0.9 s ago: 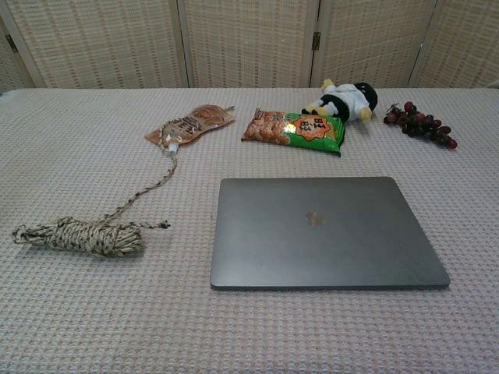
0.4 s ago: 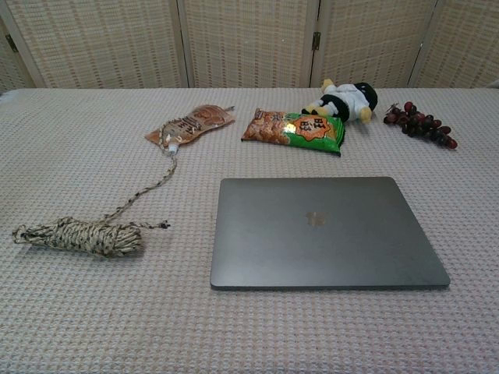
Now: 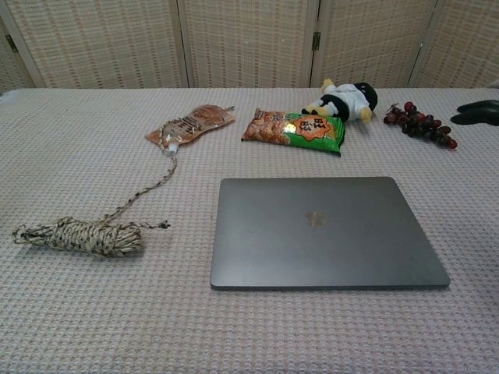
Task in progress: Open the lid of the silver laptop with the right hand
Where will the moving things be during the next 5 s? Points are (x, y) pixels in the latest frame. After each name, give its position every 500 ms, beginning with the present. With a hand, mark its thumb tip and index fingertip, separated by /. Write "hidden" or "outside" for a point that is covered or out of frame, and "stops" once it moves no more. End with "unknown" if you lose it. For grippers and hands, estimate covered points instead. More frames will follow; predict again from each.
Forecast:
silver laptop: (318, 229) (318, 229) (318, 229) (317, 226) (316, 220) (313, 206) (309, 196) (305, 185) (303, 179) (303, 177) (306, 171)
left robot hand: outside outside outside outside outside outside (16, 233)/(72, 179) (94, 227)/(150, 187) (163, 229)/(211, 201) (183, 235)/(226, 210) (185, 236)/(227, 212)
right robot hand: (497, 179)/(453, 119) (354, 274)/(300, 206) (328, 293)/(273, 228) (318, 290)/(265, 227) (312, 280)/(260, 219) (310, 253)/(263, 203) (301, 218)/(255, 176) (297, 182)/(253, 145) (296, 171)/(250, 133) (300, 172)/(254, 136) (315, 157)/(271, 118)

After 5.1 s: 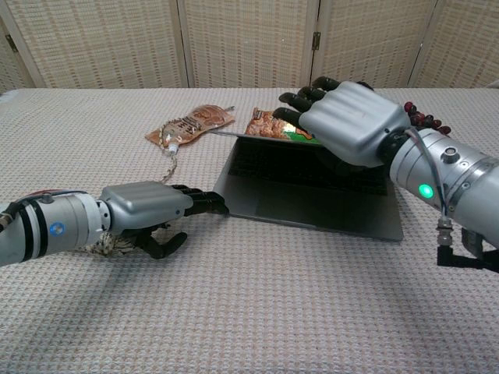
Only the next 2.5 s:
silver laptop: (307, 169) (312, 153) (314, 142) (315, 136) stops
left robot hand: (185, 236)/(228, 212) (185, 237)/(228, 213) (185, 238)/(228, 214) (186, 238)/(229, 215) (181, 230)/(224, 205) (158, 199)/(201, 167)
right robot hand: (318, 153)/(274, 114) (359, 108)/(318, 68) (383, 71)/(348, 30) (404, 51)/(375, 14) (422, 46)/(399, 9) (444, 36)/(425, 0)

